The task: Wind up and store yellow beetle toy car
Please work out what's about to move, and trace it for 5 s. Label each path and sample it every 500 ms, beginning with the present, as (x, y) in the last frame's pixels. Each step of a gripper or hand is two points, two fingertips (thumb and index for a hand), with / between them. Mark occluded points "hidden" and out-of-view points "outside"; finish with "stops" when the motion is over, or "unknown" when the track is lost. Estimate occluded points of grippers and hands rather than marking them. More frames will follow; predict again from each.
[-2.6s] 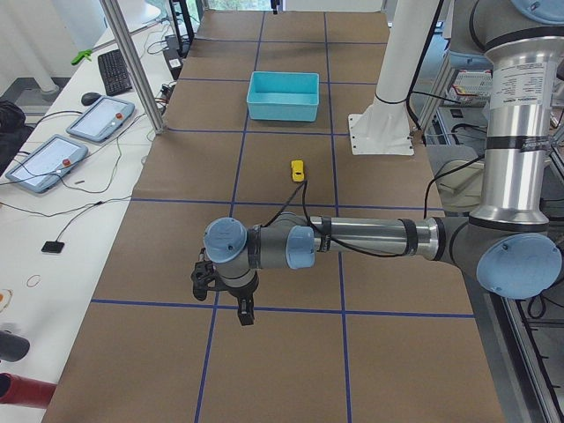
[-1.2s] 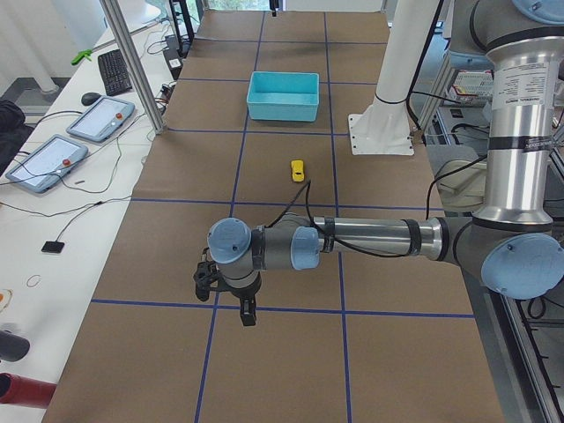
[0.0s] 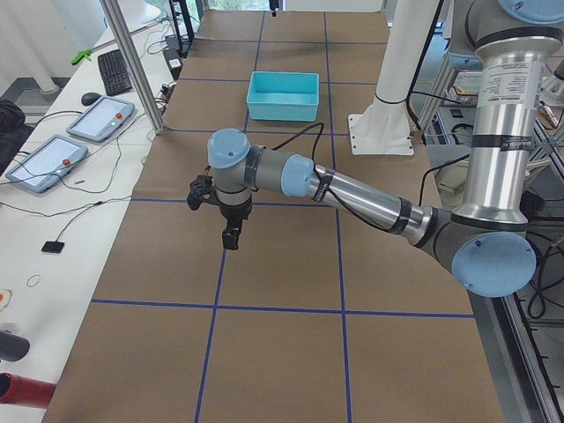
robot's left gripper: (234, 246)/(244, 219) (236, 197)/(252, 176) (253, 159)/(273, 145) (285, 143)/(306, 136) (298, 141)/(319, 138) (301, 147)/(322, 146) (298, 153)/(319, 152) (290, 160)/(311, 159) (286, 163)/(306, 163) stops

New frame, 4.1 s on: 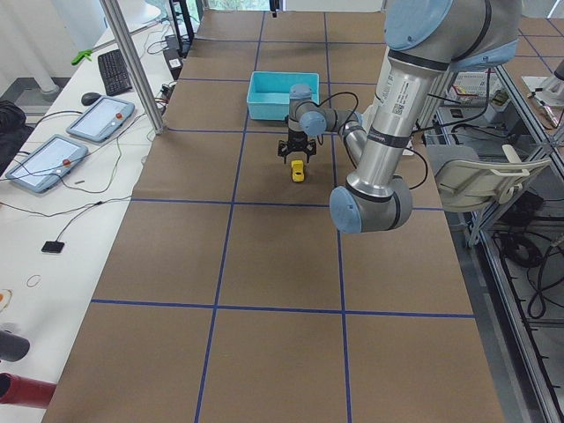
human hand: outside outside outside outside outside outside outside outside outside (10, 124)/(14, 122) (21, 125)/(27, 126)

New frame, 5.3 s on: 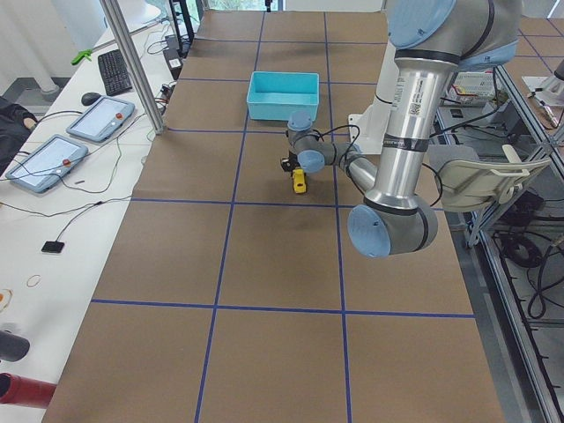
yellow beetle toy car: (300, 181) (300, 185) (300, 187) (299, 189) (299, 189) (298, 181) (294, 156) (291, 132) stops
robot's left gripper: (293, 176)/(304, 175) (293, 179)/(305, 178) (293, 182)/(304, 182) (293, 184)/(305, 183) (293, 184)/(304, 183) (290, 184)/(307, 183) (286, 185)/(308, 183) (281, 187)/(303, 184) (270, 188)/(292, 184) (242, 197)/(265, 190) (221, 225)/(243, 210)
robot's right gripper: (270, 11)/(272, 2) (270, 11)/(271, 1) (269, 10)/(271, 1) (269, 10)/(271, 1) (269, 10)/(271, 1) (269, 10)/(271, 1) (269, 10)/(271, 1) (269, 10)/(271, 1) (268, 12)/(268, 3) (263, 17)/(261, 9) (261, 29)/(255, 21)

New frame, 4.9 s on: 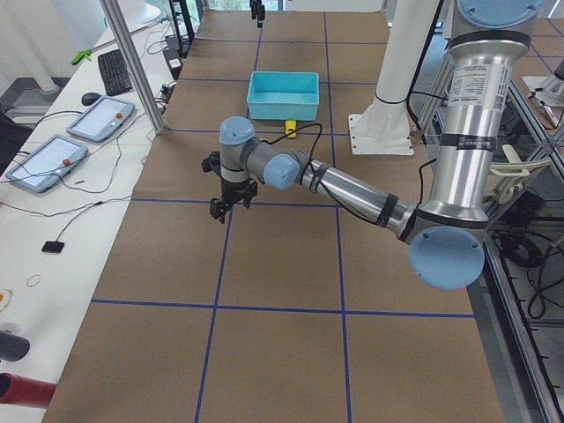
human hand: outside outside outside (10, 138)/(15, 145) (22, 130)/(27, 135) (28, 126)/(34, 130) stops
robot's left gripper: (223, 220)/(246, 207) (217, 269)/(234, 245) (232, 305)/(243, 274) (233, 307)/(240, 276) (238, 313)/(242, 281) (241, 320)/(244, 288) stops
robot's right gripper: (261, 27)/(255, 18) (266, 43)/(257, 35) (284, 72)/(269, 66) (297, 113)/(279, 108) (302, 125)/(283, 123) (304, 126)/(285, 125) (304, 127)/(286, 127) (303, 126)/(284, 125) (300, 125)/(281, 124) (298, 127)/(279, 126) (293, 128)/(284, 128)

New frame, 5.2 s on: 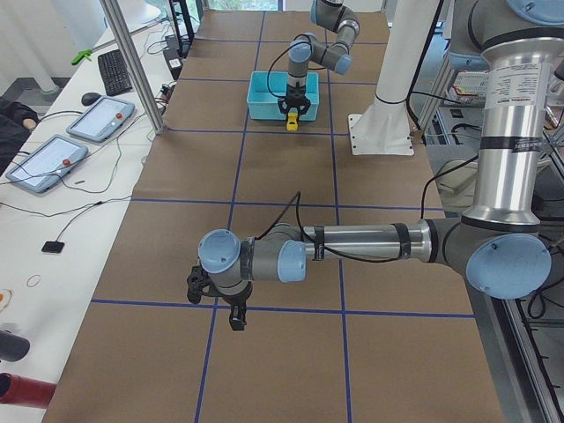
yellow beetle toy car: (293, 122) (289, 96) (286, 82) (287, 90) (289, 98) stops
robot's right gripper: (296, 122)/(286, 122) (296, 91)/(286, 90) (292, 81)/(283, 80) (293, 92)/(284, 92) (298, 93)/(284, 93) (294, 68)/(276, 67) (287, 28)/(274, 23) (287, 3)/outside outside outside (279, 3)/outside

